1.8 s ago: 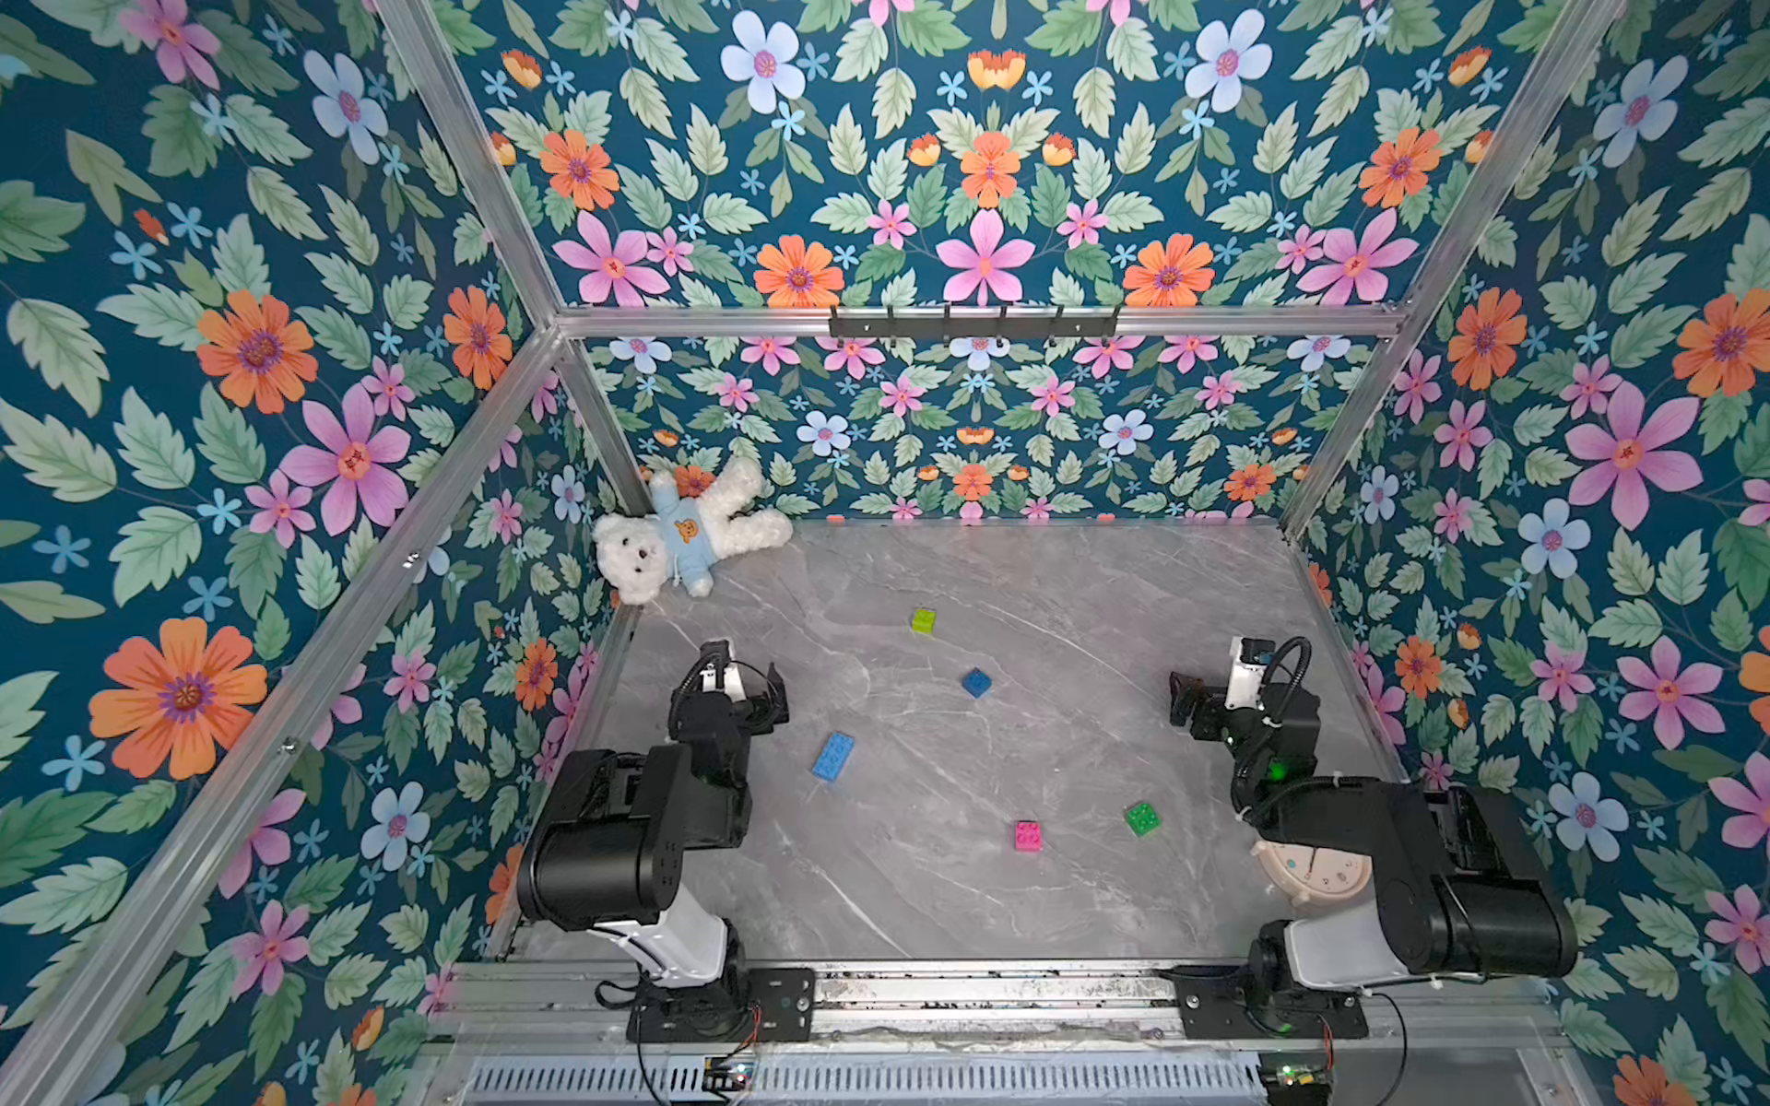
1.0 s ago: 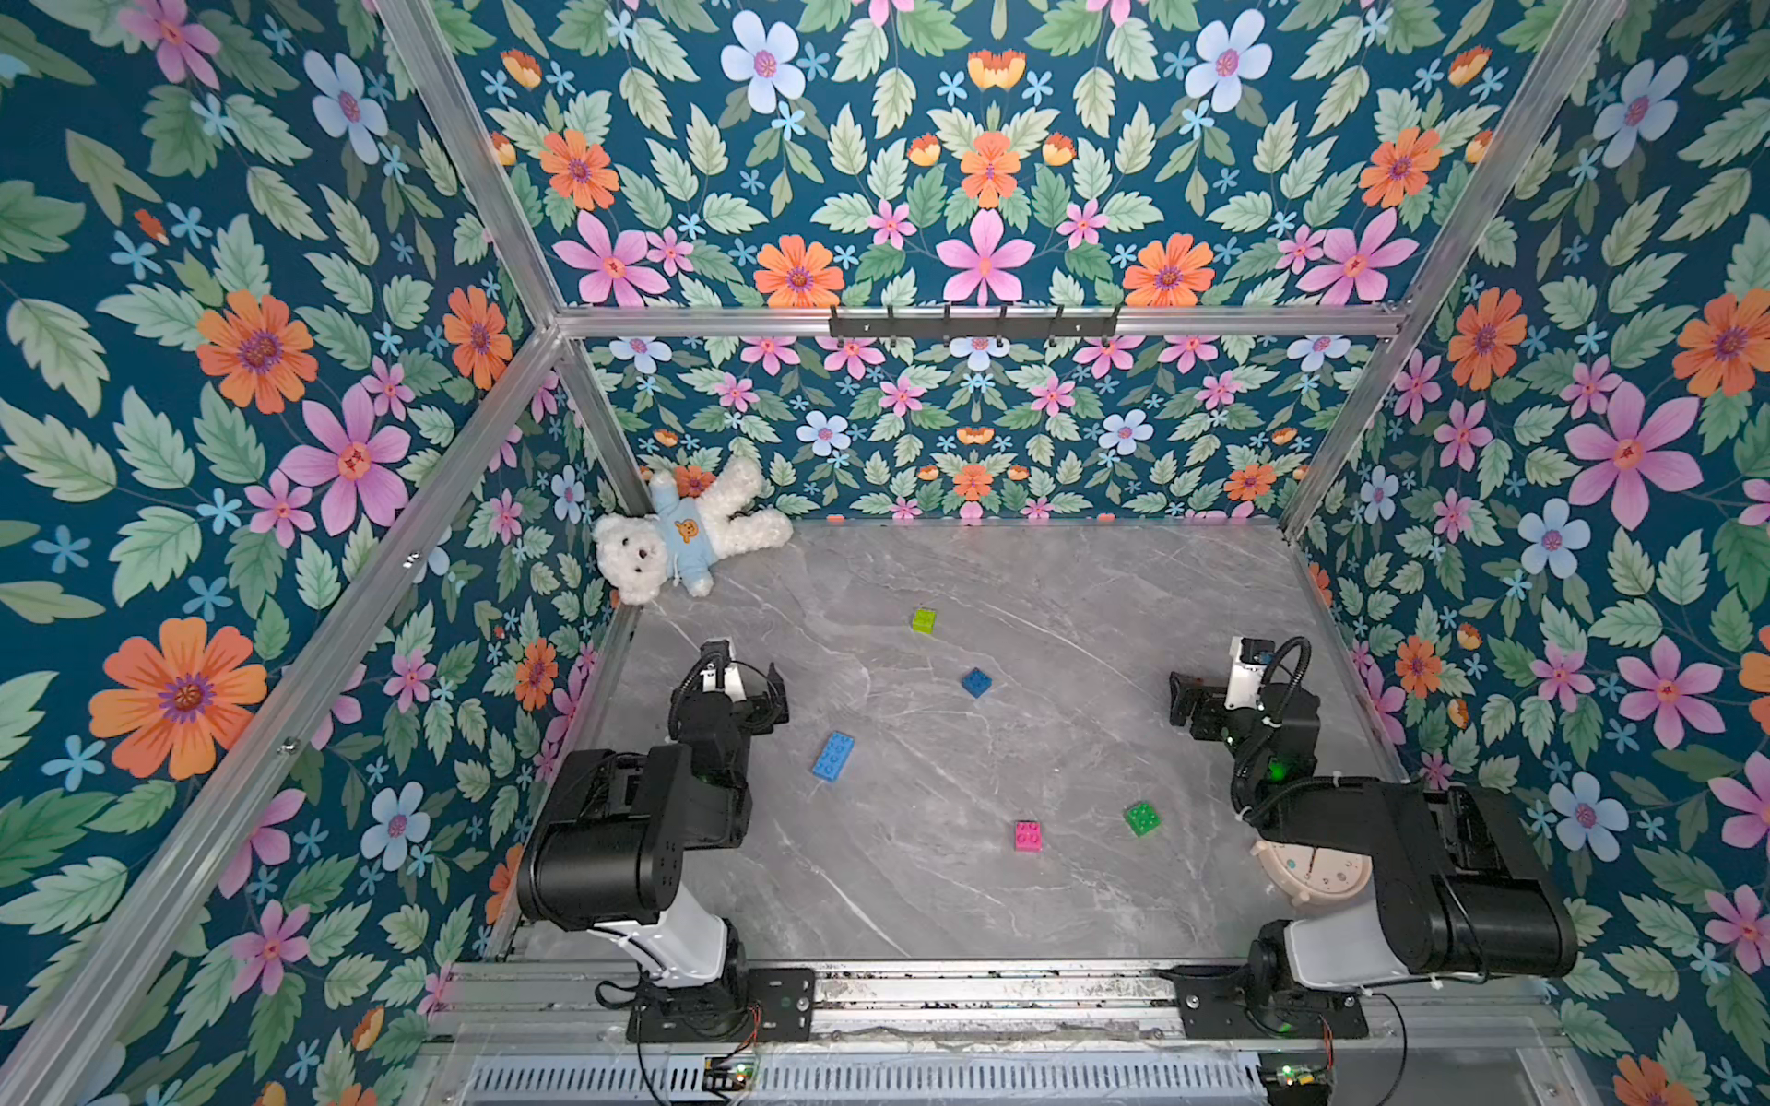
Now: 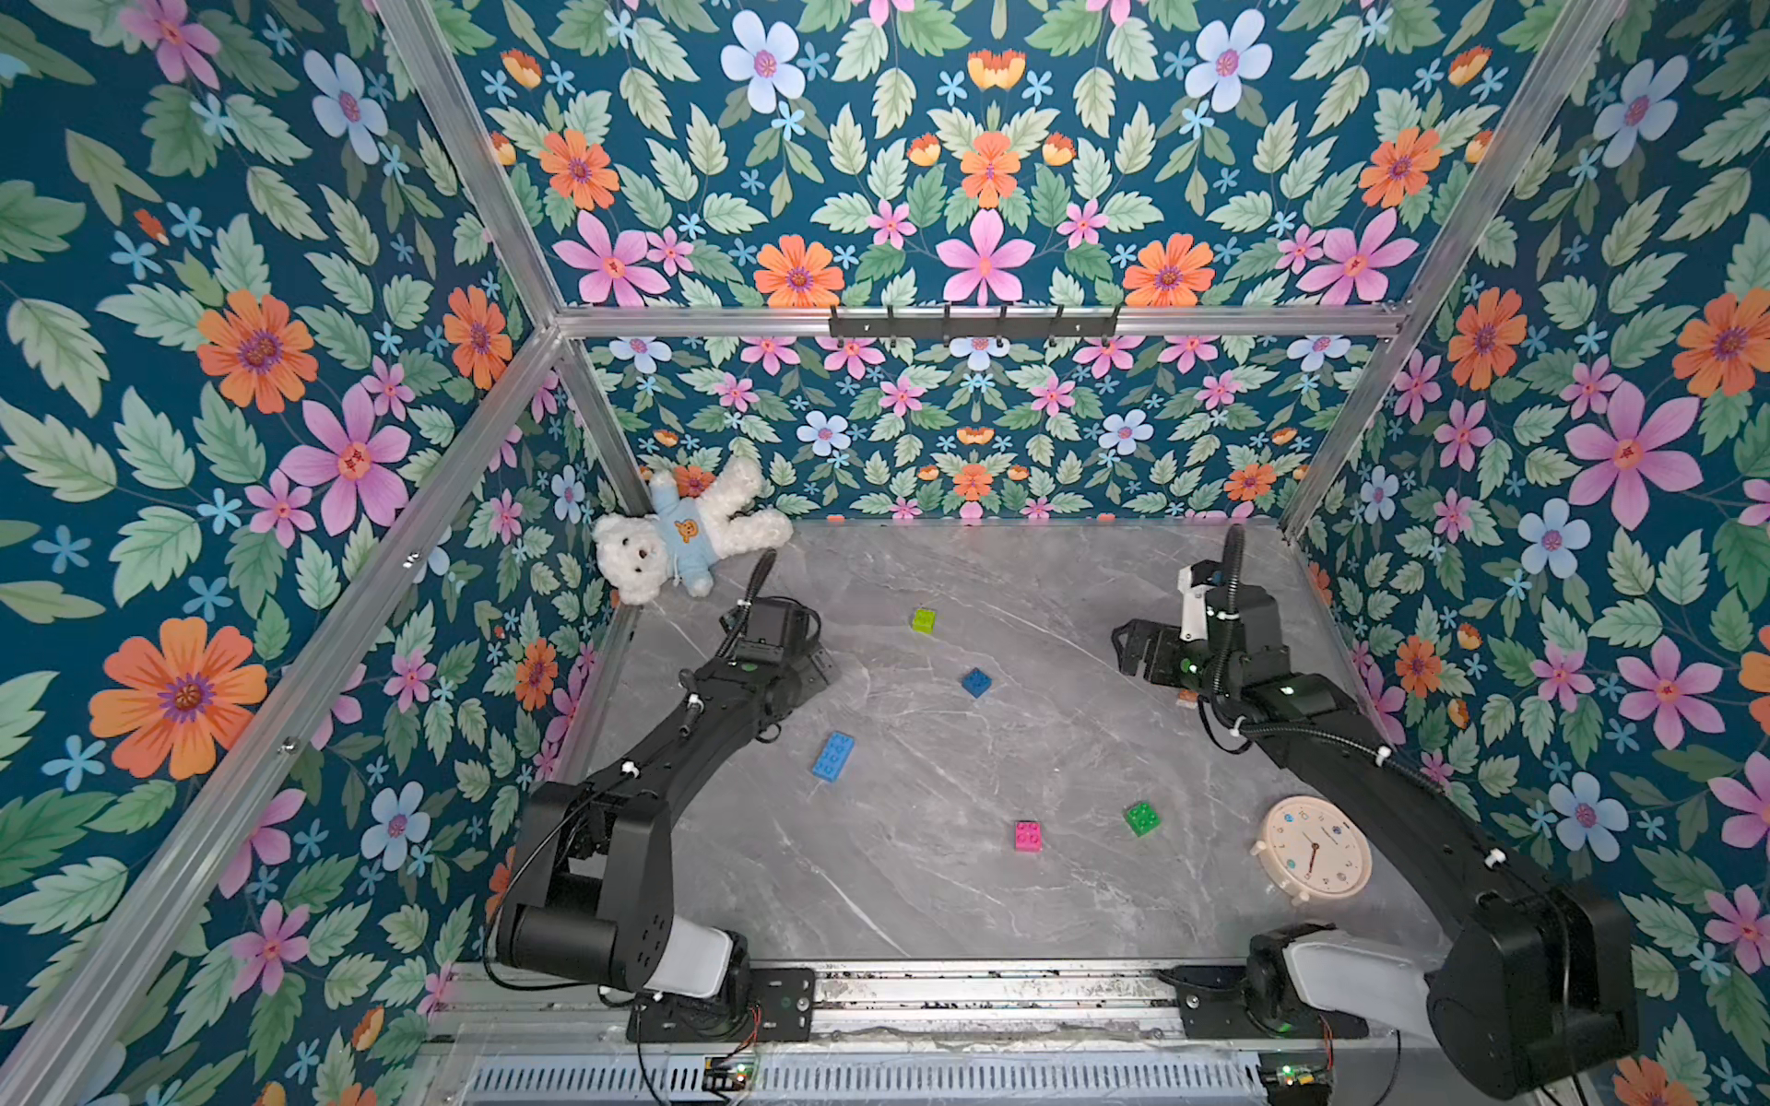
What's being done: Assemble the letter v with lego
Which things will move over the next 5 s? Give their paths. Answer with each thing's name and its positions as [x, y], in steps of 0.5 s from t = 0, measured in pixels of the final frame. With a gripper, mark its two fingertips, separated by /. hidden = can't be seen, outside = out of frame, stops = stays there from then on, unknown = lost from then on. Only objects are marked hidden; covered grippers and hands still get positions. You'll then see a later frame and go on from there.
long light blue lego brick: [832, 755] hidden hidden hidden [841, 758] [844, 758] [856, 755] stops
robot's left gripper: [761, 706]/[816, 667] [805, 776]/[856, 734] [813, 778]/[860, 735] [831, 734]/[871, 713] [811, 736]/[863, 730] [826, 753]/[861, 753] [845, 748]/[866, 747] [851, 736]/[896, 733] [816, 731]/[864, 715] [802, 736]/[850, 718] [801, 734]/[849, 716]
robot's right gripper: [1116, 634]/[1178, 645] [1106, 681]/[1170, 682] [1110, 684]/[1173, 683] [1105, 684]/[1166, 681] [1100, 687]/[1160, 684] [1097, 688]/[1157, 685] [1047, 707]/[1099, 693] [979, 701]/[1023, 684] [961, 687]/[1000, 673] [966, 681]/[987, 671] [977, 677]/[998, 676]

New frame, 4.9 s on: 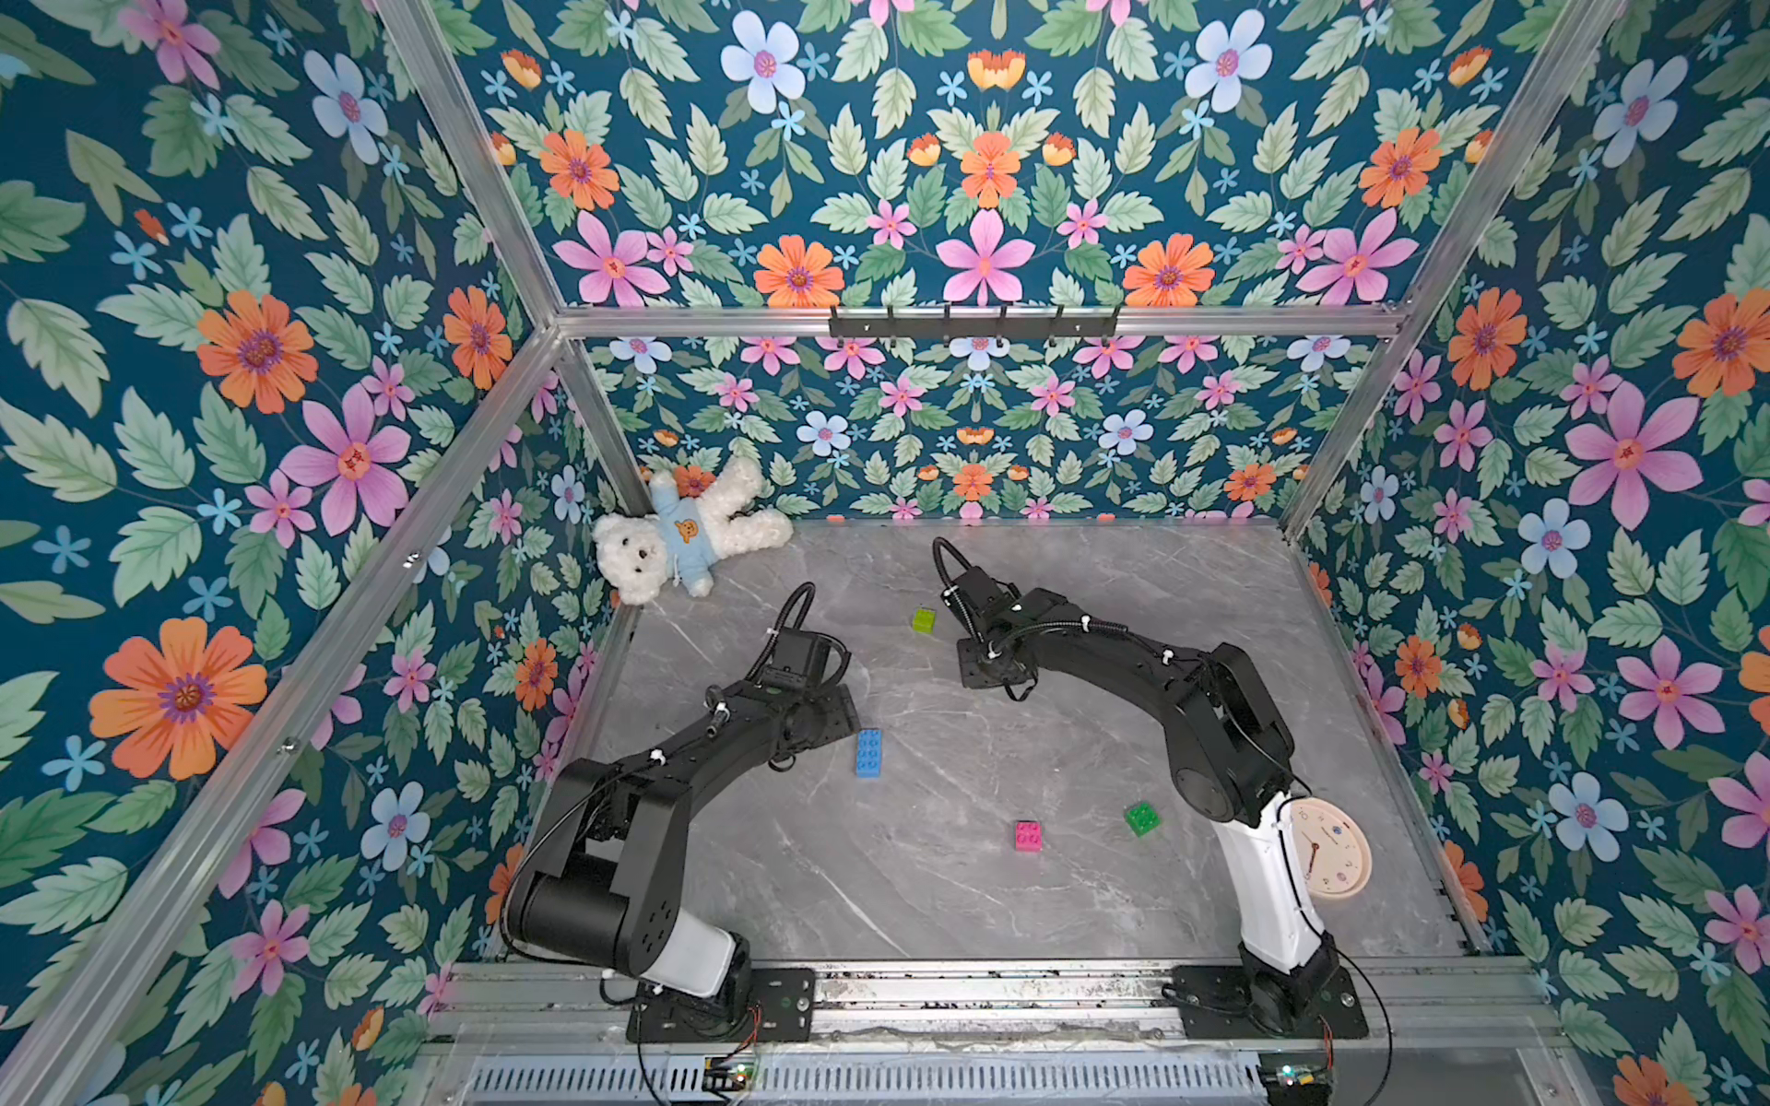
long light blue lego brick: [868, 752] [868, 752] [868, 752] [871, 750] [874, 747] hidden hidden hidden [957, 777] stops
robot's left gripper: [801, 735]/[849, 717] [811, 735]/[859, 718] [829, 740]/[875, 729] [854, 753]/[891, 749] [884, 696]/[904, 696] [952, 623]/[967, 635] [959, 764]/[963, 785] [970, 749]/[977, 797] [861, 653]/[922, 688] [798, 650]/[867, 645] [790, 662]/[857, 652]
robot's right gripper: [979, 672]/[999, 670] [986, 698]/[1009, 700] [973, 686]/[1023, 689] [1025, 690]/[1089, 697] [1058, 691]/[1121, 702] [1093, 714]/[1151, 733] [1088, 717]/[1143, 736] [1082, 720]/[1137, 737] [1010, 748]/[1049, 709] [960, 772]/[959, 714] [966, 794]/[961, 747]

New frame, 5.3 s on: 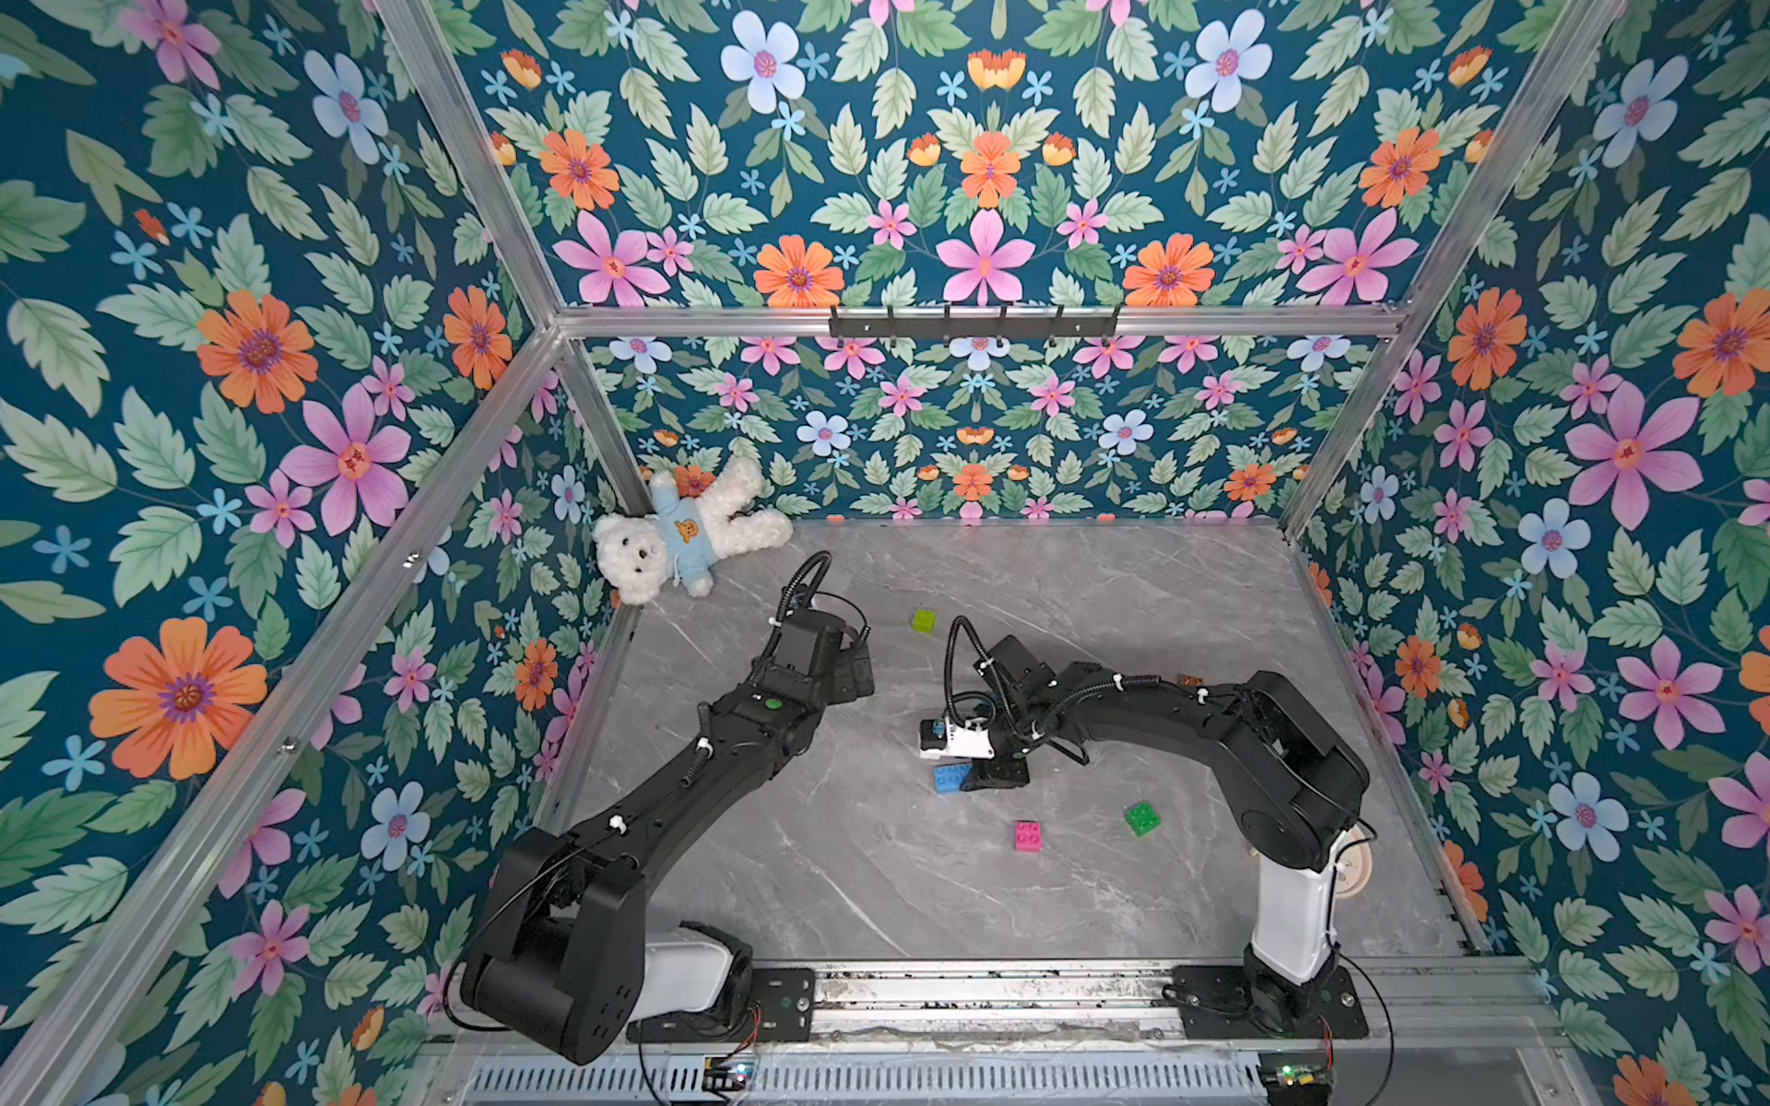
long light blue lego brick: [957, 777] [962, 747] [992, 714] [995, 696] stops
robot's left gripper: [790, 665]/[857, 655] [795, 668]/[862, 659] [851, 694]/[903, 683] [861, 691]/[911, 679] stops
robot's right gripper: [963, 789]/[960, 757] [968, 756]/[966, 737] [1002, 722]/[1001, 703] [997, 708]/[998, 689] stops

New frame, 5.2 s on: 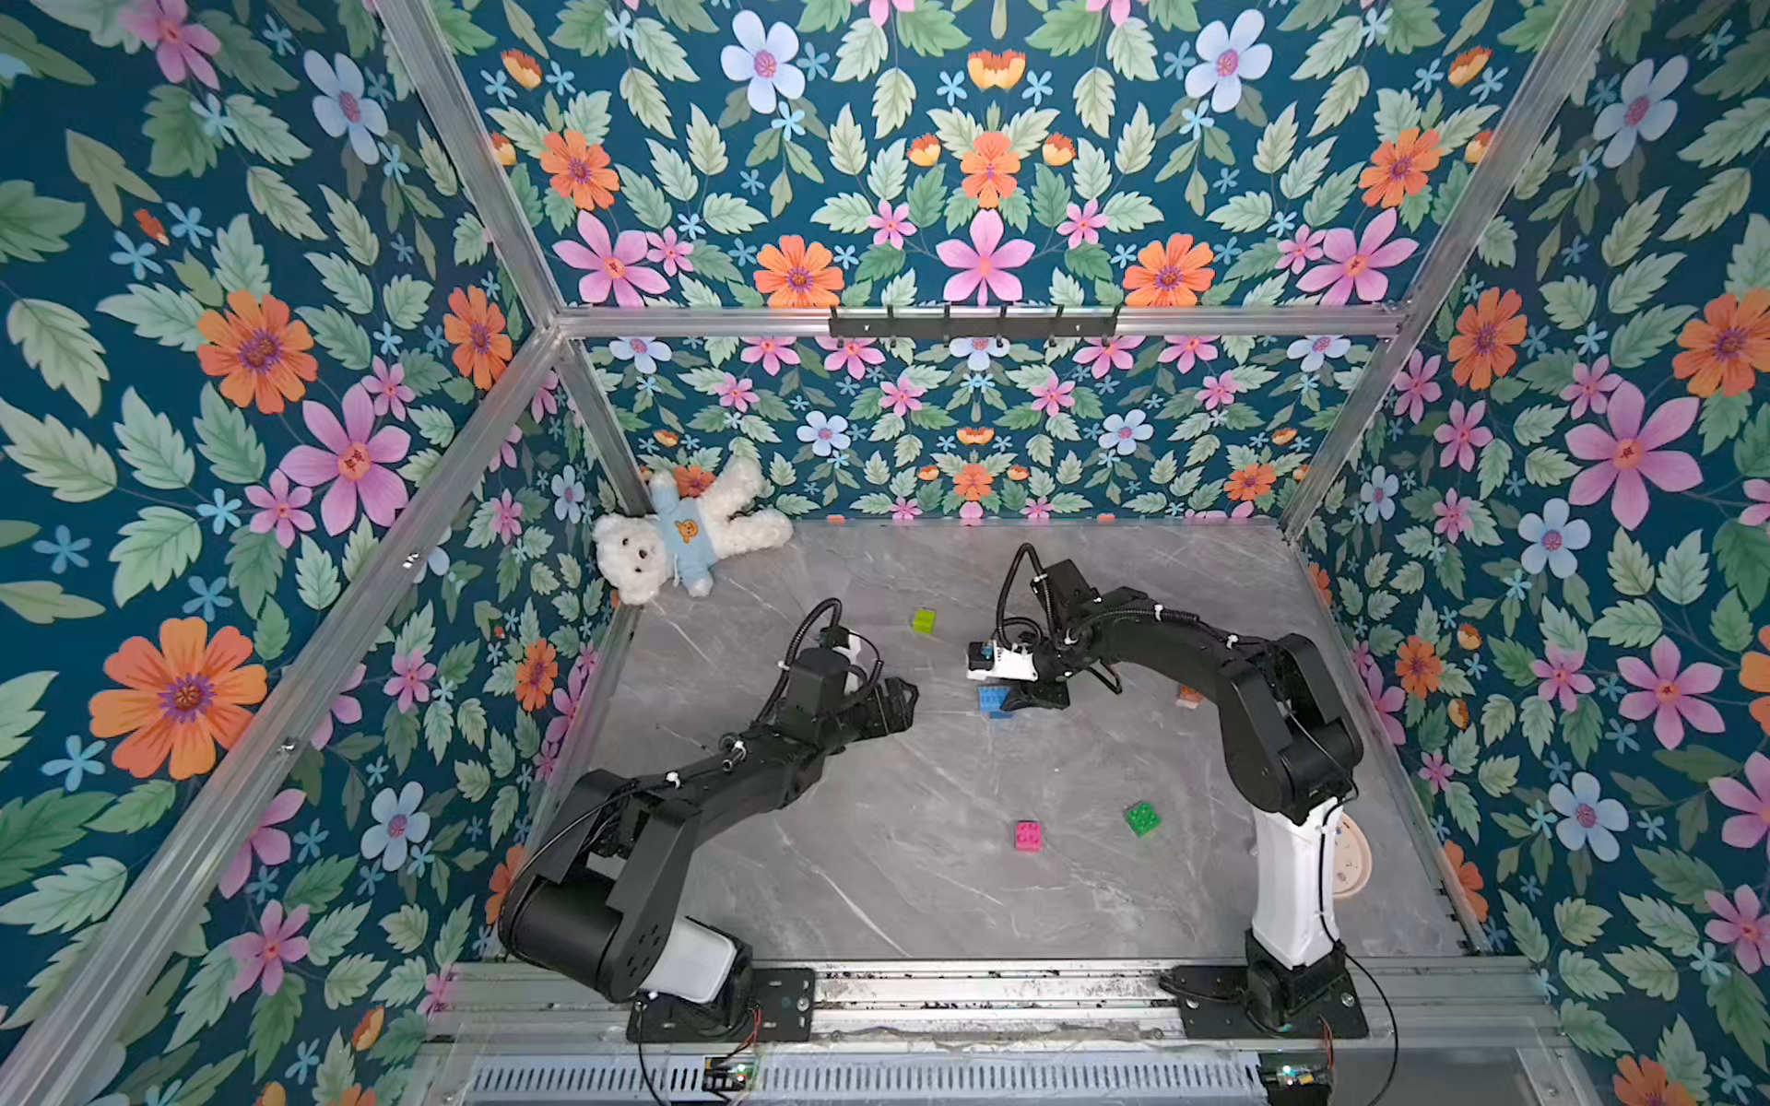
robot's left gripper: [865, 701]/[916, 692] [865, 702]/[915, 692] [865, 703]/[915, 693] [865, 703]/[916, 693] [865, 703]/[916, 693] [864, 706]/[915, 696] [873, 701]/[925, 692] [935, 690]/[963, 681] [954, 692]/[979, 682] [964, 703]/[983, 690] [972, 700]/[988, 688]
robot's right gripper: [1005, 707]/[1003, 689] [1002, 705]/[999, 687] [1011, 705]/[1009, 687] [1001, 706]/[999, 688] [998, 708]/[996, 690] [997, 707]/[995, 689] [995, 699]/[1003, 640] [1069, 679]/[1133, 669] [1127, 705]/[1184, 727] [1166, 694]/[1209, 721] [1180, 664]/[1219, 693]

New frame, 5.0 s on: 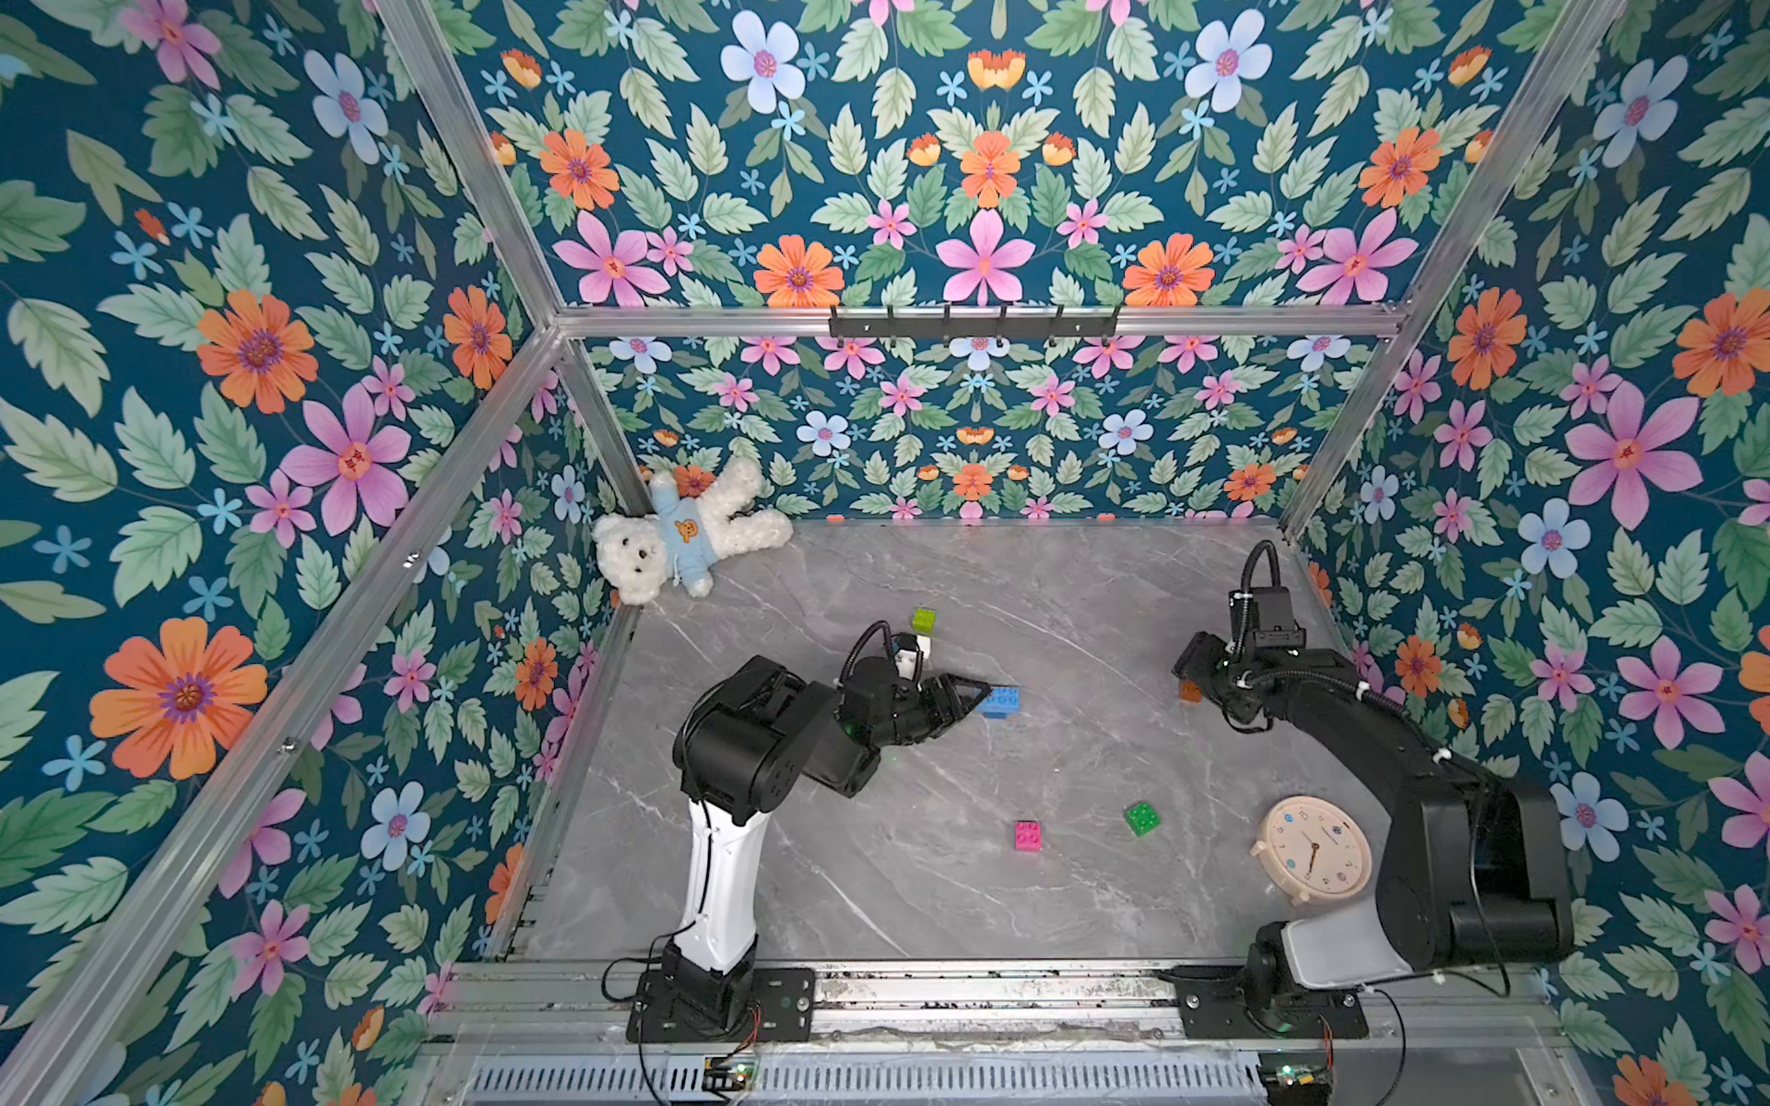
small orange lego brick: [1192, 686] [1187, 687] [1183, 688] [1178, 688] [1151, 684] [1085, 675] [1033, 676] [1019, 683] [1018, 686] hidden hidden
robot's right gripper: [1180, 664]/[1219, 693] [1173, 666]/[1210, 690] [1171, 665]/[1207, 688] [1171, 676]/[1193, 690] [1153, 680]/[1169, 690] [1078, 664]/[1096, 669] [1016, 670]/[1034, 671] [1014, 689]/[1033, 690] stops

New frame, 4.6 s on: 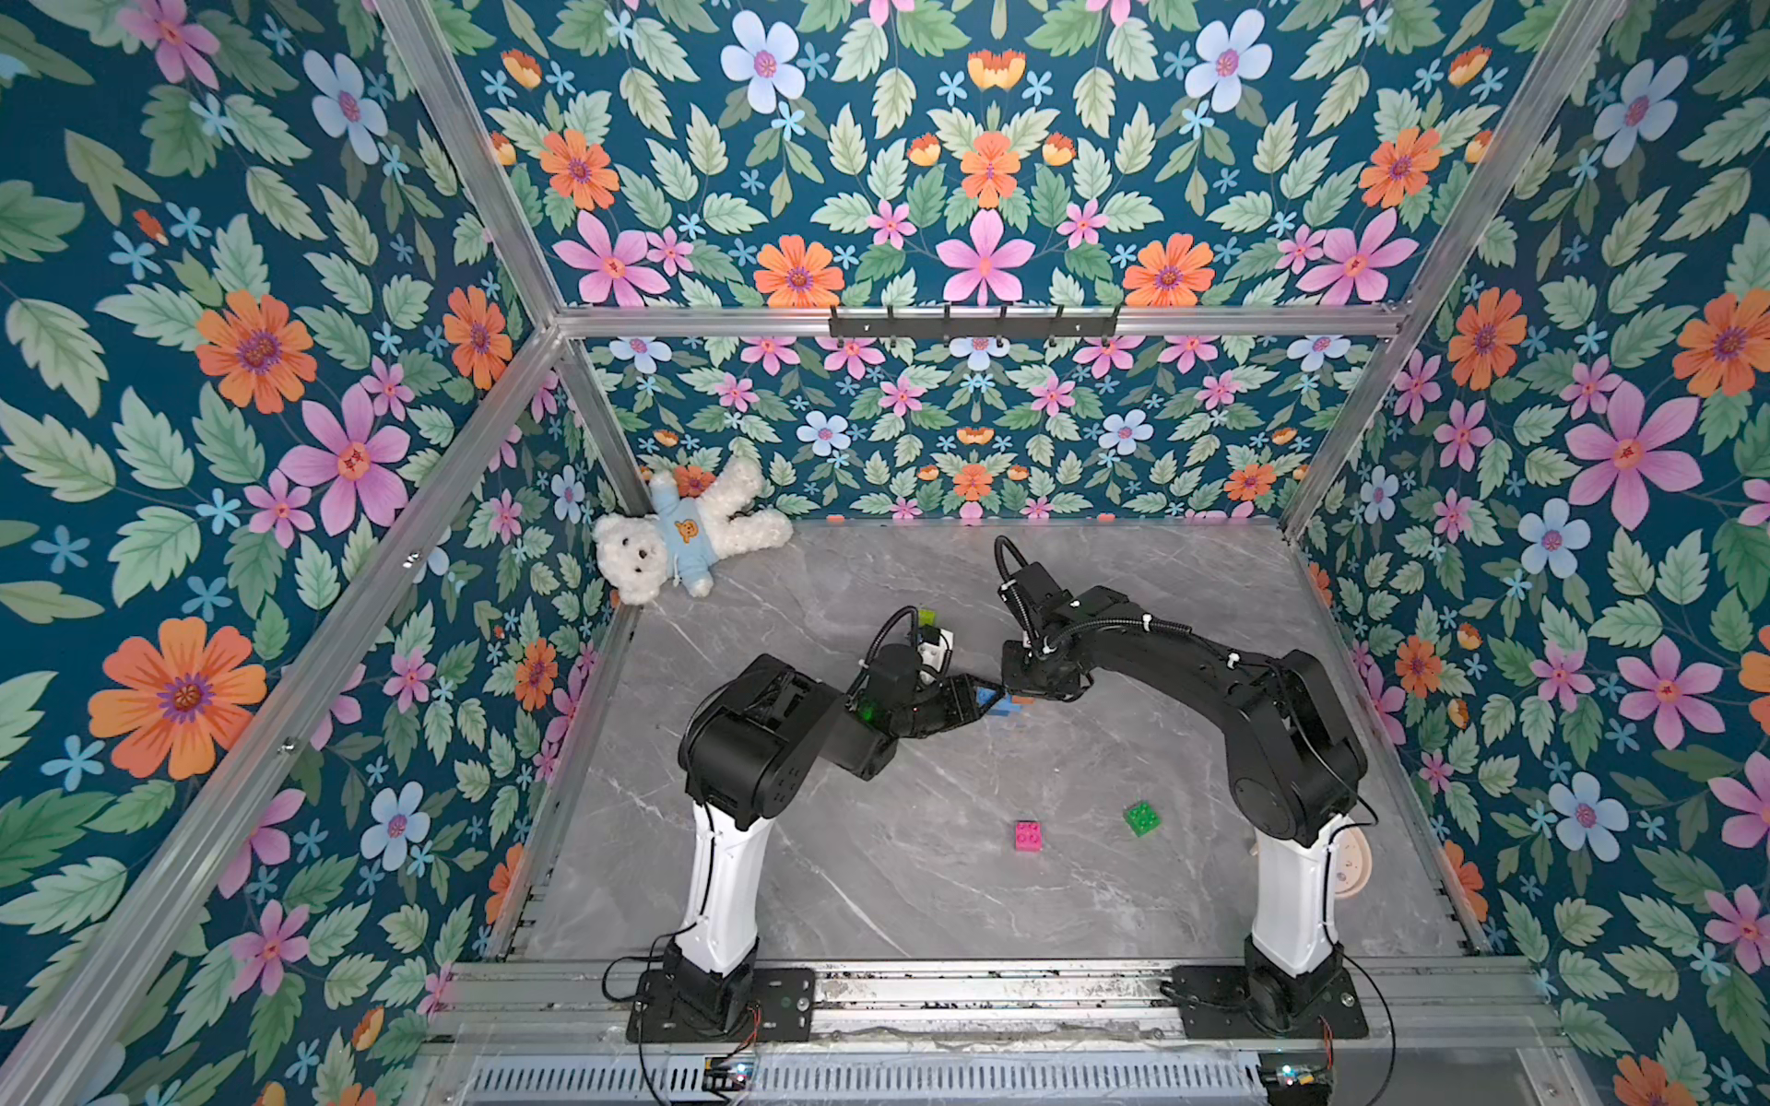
robot's left gripper: [983, 701]/[1000, 694] [983, 700]/[998, 694] [982, 701]/[997, 695] [979, 701]/[997, 694] [970, 702]/[994, 692] [962, 706]/[985, 695] [962, 707]/[984, 697] [964, 706]/[984, 697] [965, 705]/[984, 696] [915, 668]/[943, 654] [885, 609]/[918, 597]

